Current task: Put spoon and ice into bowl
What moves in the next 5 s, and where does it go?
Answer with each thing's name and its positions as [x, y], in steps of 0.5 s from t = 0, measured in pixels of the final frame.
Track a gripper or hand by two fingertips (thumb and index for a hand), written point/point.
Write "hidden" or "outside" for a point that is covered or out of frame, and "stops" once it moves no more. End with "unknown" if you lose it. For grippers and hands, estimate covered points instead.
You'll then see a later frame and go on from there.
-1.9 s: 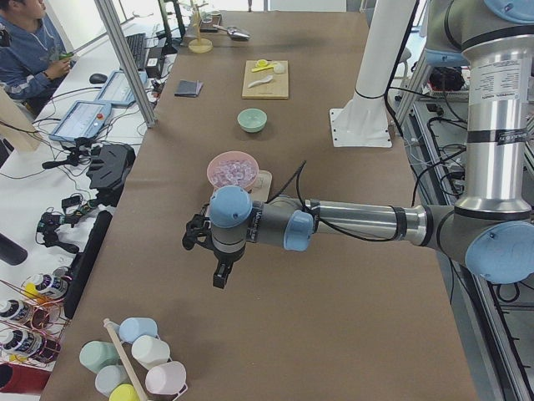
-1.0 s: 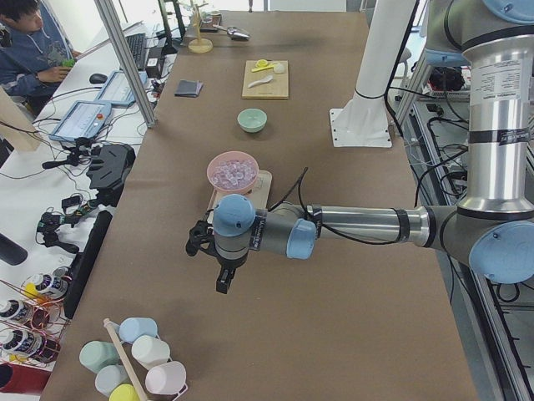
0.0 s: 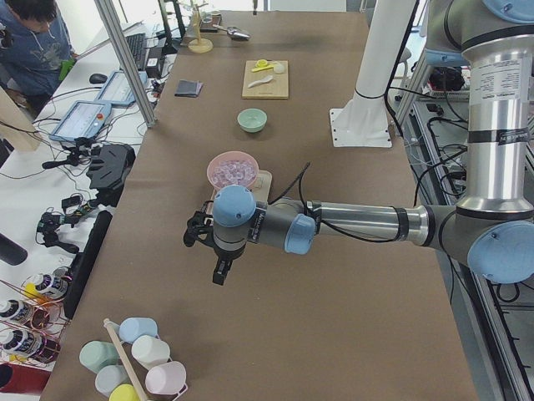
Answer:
hand on the left: [23, 97]/[24, 103] [21, 95]/[24, 101] [23, 93]/[26, 100] [44, 82]/[48, 88] [56, 76]/[61, 81] [56, 76]/[60, 81] [55, 76]/[60, 80] [55, 78]/[60, 82] [55, 79]/[59, 84] [53, 77]/[58, 81] [47, 46]/[49, 48]
hand on the right: [71, 54]/[75, 58] [71, 54]/[75, 58] [69, 55]/[74, 57] [66, 61]/[69, 64] [62, 64]/[65, 69] [60, 65]/[62, 70] [58, 65]/[59, 72] [60, 63]/[61, 69] [63, 61]/[65, 66] [64, 56]/[66, 59] [54, 34]/[54, 36]
robot's left gripper: [221, 277]/[233, 249] [222, 277]/[233, 248] [221, 262]/[231, 234] [222, 219]/[228, 193] [222, 188]/[226, 166] [225, 178]/[230, 157] [227, 177]/[231, 157] stops
robot's right gripper: [256, 12]/[255, 6] [259, 14]/[258, 9] [258, 15]/[257, 10] [256, 25]/[256, 20] [256, 43]/[254, 37] [259, 71]/[257, 64] [260, 81]/[258, 75] [259, 83]/[256, 78] [259, 83]/[258, 81] [254, 84]/[254, 82] [249, 93]/[250, 92]

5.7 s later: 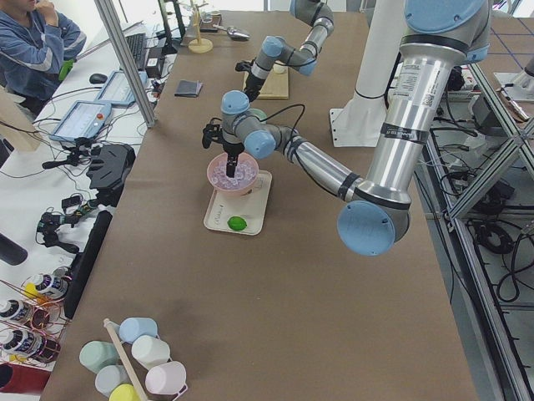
clear ice cube: [227, 175] [227, 175] [227, 175] [227, 175] [227, 175] [227, 175] [227, 175] [227, 175] [227, 175] [231, 162] [237, 143]
hand on the left: [39, 4]/[37, 3] [35, 3]/[31, 3] [40, 4]/[35, 2] [45, 5]/[41, 1] [50, 7]/[47, 0] [52, 7]/[50, 2] [54, 7]/[53, 3] stops
robot's left gripper: [231, 176]/[235, 157] [234, 175]/[239, 157] [236, 173]/[242, 158] [231, 175]/[238, 163] [226, 177]/[233, 165] [225, 178]/[231, 167] [225, 178]/[231, 167] [225, 179]/[231, 169] [226, 178]/[231, 170] [229, 174]/[231, 170] [229, 154]/[231, 150]
robot's right gripper: [241, 108]/[243, 107] [236, 106]/[245, 103] [237, 97]/[246, 91] [238, 91]/[245, 84] [244, 77]/[249, 70] [246, 75]/[250, 67] [247, 73]/[251, 66] [247, 73]/[251, 65] [247, 72]/[252, 65] [247, 69]/[251, 63] [246, 67]/[250, 61]

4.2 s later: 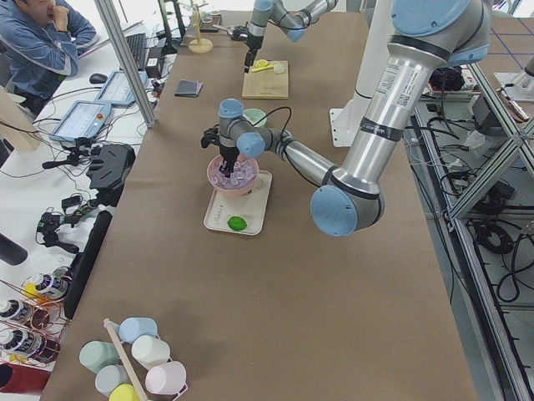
clear ice cube: [227, 175] [233, 156] [238, 137] [244, 118] hidden hidden hidden hidden hidden [253, 124] [253, 124]
hand on the left: [55, 10]/[53, 7] [55, 10]/[53, 7] [55, 10]/[53, 7] [54, 10]/[53, 7] [53, 10]/[51, 6] [52, 9]/[49, 6] [41, 10]/[38, 8] [37, 11]/[34, 8] stops
robot's left gripper: [228, 177]/[230, 172] [229, 171]/[231, 167] [229, 143]/[231, 139] [242, 120]/[244, 116] [251, 115]/[252, 111] [242, 130]/[247, 119] [218, 167]/[231, 152] [222, 228]/[236, 209] [238, 261]/[250, 238] [245, 261]/[253, 235] [240, 264]/[248, 238]
robot's right gripper: [247, 71]/[251, 64] [247, 69]/[251, 63] [245, 64]/[249, 58] [245, 54]/[248, 47] [247, 44]/[249, 37] [250, 39]/[252, 31] [250, 25]/[249, 18] [250, 15]/[248, 8] [251, 9]/[250, 2] stops

